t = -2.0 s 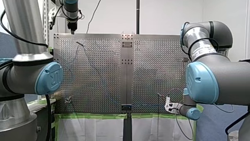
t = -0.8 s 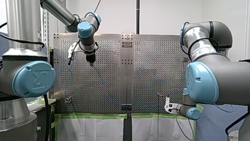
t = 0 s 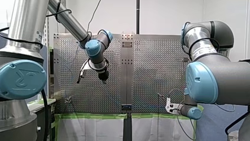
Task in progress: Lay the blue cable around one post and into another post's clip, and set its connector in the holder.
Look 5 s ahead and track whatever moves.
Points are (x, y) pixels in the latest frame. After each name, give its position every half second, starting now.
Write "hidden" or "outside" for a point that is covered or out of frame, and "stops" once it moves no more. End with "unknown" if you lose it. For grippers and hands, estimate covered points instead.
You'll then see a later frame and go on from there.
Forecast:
robot's left gripper: (107, 80) (109, 87) (113, 92) (113, 103) (115, 107) (123, 101) (128, 102) (131, 103) (133, 104) (135, 100) (137, 99)

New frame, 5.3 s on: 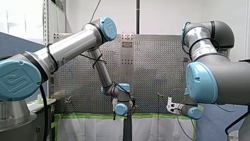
robot's left gripper: (133, 101) (131, 106) (131, 106) (129, 105) (128, 105) (129, 105) (130, 106) (131, 106) (131, 106) (136, 103) (140, 106)
robot's right gripper: (172, 106) (172, 106) (171, 106) (171, 106) (171, 107) (171, 106) (173, 106) (172, 106) (173, 107) (176, 107) (182, 107)

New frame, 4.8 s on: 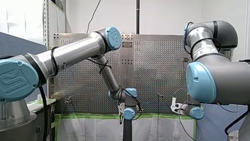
robot's left gripper: (138, 105) (143, 105) (148, 104) (151, 103) (153, 104) (152, 103) (151, 101) (150, 101) (149, 100) stops
robot's right gripper: (180, 107) (185, 107) (189, 105) (189, 104) (189, 103) (190, 102) (190, 101) stops

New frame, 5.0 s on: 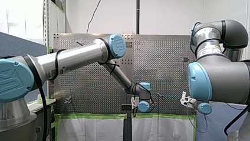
robot's left gripper: (149, 98) (149, 100) (149, 99) (148, 97) (149, 97) (151, 100) (150, 99) (152, 104) (152, 104) (152, 104) (148, 105)
robot's right gripper: (189, 100) (189, 100) (189, 99) (189, 99) (189, 98) (188, 98) (186, 98) stops

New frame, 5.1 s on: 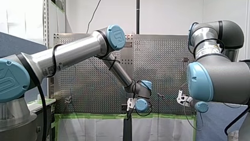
robot's left gripper: (147, 105) (146, 100) (150, 99) (150, 99) (150, 99) (150, 99) (154, 91) (147, 84) (138, 77) (129, 71) (125, 66)

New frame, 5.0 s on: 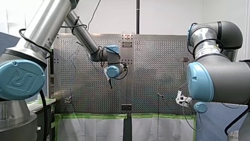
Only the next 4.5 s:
robot's left gripper: (125, 66) (121, 65) (118, 72) (114, 78) (107, 84) (110, 84) stops
robot's right gripper: (183, 99) (183, 99) (183, 99) (182, 99) (182, 99) (182, 100) (185, 100) (189, 96) (186, 90) (184, 81)

